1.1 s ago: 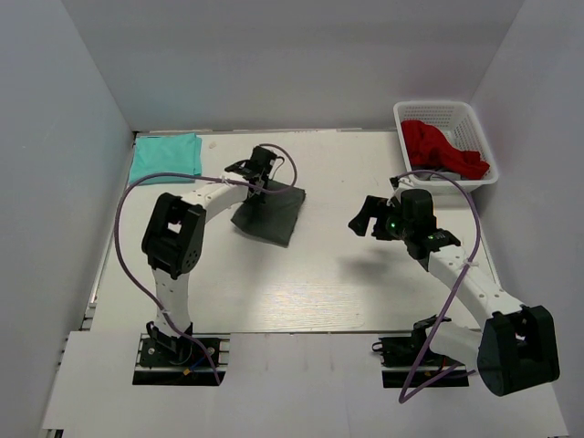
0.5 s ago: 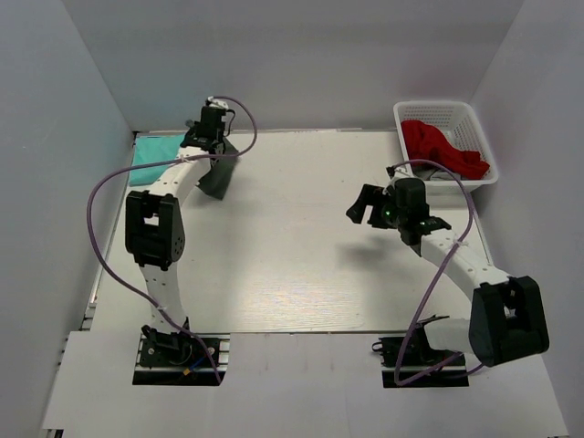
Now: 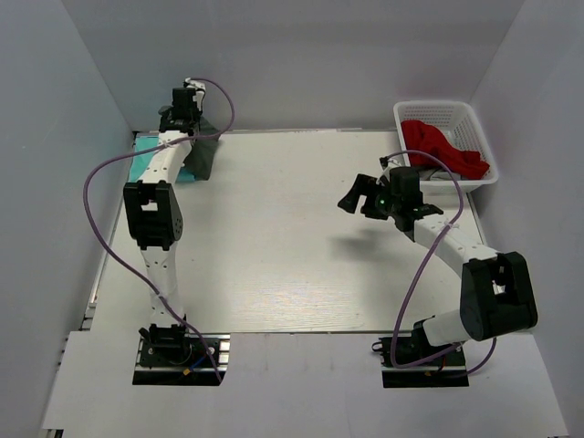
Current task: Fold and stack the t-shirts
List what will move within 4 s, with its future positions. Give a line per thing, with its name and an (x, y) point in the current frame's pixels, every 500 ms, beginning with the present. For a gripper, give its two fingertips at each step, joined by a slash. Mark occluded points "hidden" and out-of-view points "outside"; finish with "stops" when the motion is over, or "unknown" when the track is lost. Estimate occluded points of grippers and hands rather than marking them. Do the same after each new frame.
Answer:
dark grey folded t-shirt: (194, 147) (180, 148) (169, 146) (169, 137) (165, 132) (161, 148) (155, 151) stops
robot's left gripper: (180, 130)/(180, 130) (161, 134)/(162, 134) (158, 136)/(159, 136) (158, 122)/(158, 122) (155, 120)/(155, 120) (144, 138)/(145, 138) (121, 137)/(148, 139) (152, 147)/(178, 143) (237, 222)/(256, 221)
robot's right gripper: (339, 203)/(361, 208) (336, 202)/(357, 207) (334, 200)/(354, 206) (333, 201)/(352, 206) (332, 202)/(352, 207) (331, 201)/(351, 208) (330, 203)/(349, 210) (333, 208)/(353, 214) (347, 240)/(367, 242)

